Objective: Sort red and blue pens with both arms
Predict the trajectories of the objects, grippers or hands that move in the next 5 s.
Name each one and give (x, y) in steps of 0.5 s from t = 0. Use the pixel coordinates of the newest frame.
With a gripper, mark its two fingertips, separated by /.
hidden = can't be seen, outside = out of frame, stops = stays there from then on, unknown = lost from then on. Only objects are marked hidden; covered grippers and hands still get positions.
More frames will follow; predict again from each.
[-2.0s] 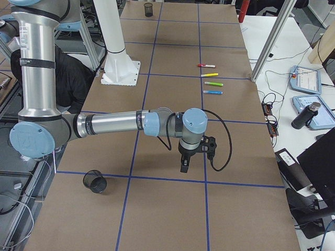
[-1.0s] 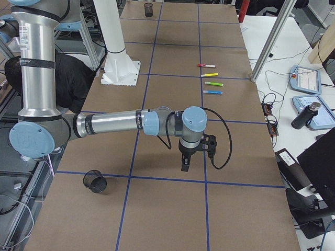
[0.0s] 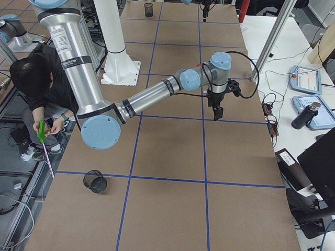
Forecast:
robot's left gripper: (206, 18)/(204, 22) (209, 40)/(208, 46) (209, 52)/(208, 59) (207, 57)/(206, 64) (205, 61)/(203, 68) (204, 63)/(203, 68) (204, 64)/(204, 64) (205, 60)/(205, 60) (203, 61)/(204, 65) (203, 61)/(203, 67) (202, 63)/(202, 68)
robot's right gripper: (210, 107)/(215, 120) (211, 100)/(217, 111) (206, 103)/(211, 114) (204, 100)/(209, 111) (209, 98)/(212, 108) (210, 95)/(213, 106) stops

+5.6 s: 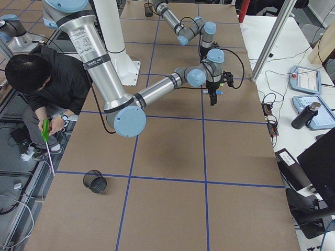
robot's left gripper: (201, 64)/(201, 68) (201, 65)/(201, 69) (202, 64)/(202, 65) (207, 57)/(208, 59) (211, 53)/(211, 54) stops
robot's right gripper: (210, 94)/(212, 105) (210, 94)/(212, 105) (210, 94)/(212, 105) (213, 89)/(215, 100) (216, 85)/(218, 95) (214, 86)/(216, 95) (210, 85)/(212, 93) (209, 87)/(210, 94) (209, 89)/(209, 96) (209, 91)/(209, 96) (208, 93)/(209, 94)

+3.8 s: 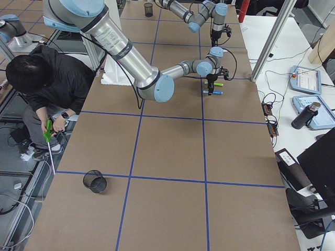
blue pen: (213, 93) (213, 93) (213, 93) (213, 93) (214, 97) (215, 100) (214, 107) (206, 122) (197, 138) (189, 149) (183, 146)
red and white pen: (218, 52) (218, 51) (218, 51) (215, 46) (205, 31) (195, 15) (188, 4) hidden hidden hidden hidden
robot's left gripper: (212, 52)/(212, 53) (212, 52)/(212, 53) (212, 52)/(212, 53) (211, 48)/(211, 49) (202, 32)/(202, 33) (189, 15)/(188, 16) (181, 2)/(181, 3) outside outside outside outside
robot's right gripper: (209, 88)/(210, 95) (208, 90)/(209, 96) (209, 92)/(209, 95) (209, 91)/(210, 93) (214, 87)/(214, 89) (214, 93)/(214, 95) (210, 106)/(211, 108) (207, 125)/(209, 127) (198, 146)/(200, 148) (182, 149)/(184, 152) (175, 145)/(175, 148)

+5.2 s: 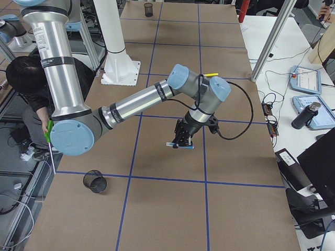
blue pen: (180, 145) (180, 144) (180, 143) (175, 146) (153, 156) (132, 167) (110, 174) (88, 171) (80, 171) hidden hidden
robot's left gripper: outside outside outside/(143, 0) outside/(146, 0) outside outside outside outside stops
robot's right gripper: (174, 144)/(175, 147) (174, 142)/(175, 145) (174, 142)/(175, 145) (174, 142)/(175, 145) (166, 149)/(166, 152) (135, 164)/(135, 168) (102, 173)/(101, 176) (83, 169)/(81, 172) (79, 167)/(77, 170) (79, 167)/(77, 170) (82, 163)/(73, 177)

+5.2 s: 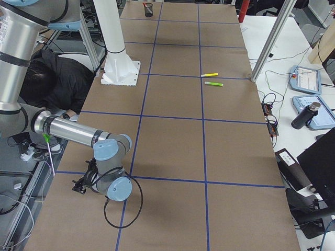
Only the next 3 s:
robot's right gripper: (87, 163)/(75, 180) (114, 170)/(105, 188) (152, 177)/(145, 195) (177, 167)/(175, 186) (188, 154)/(186, 173) (190, 147)/(189, 165) (190, 151)/(188, 169)

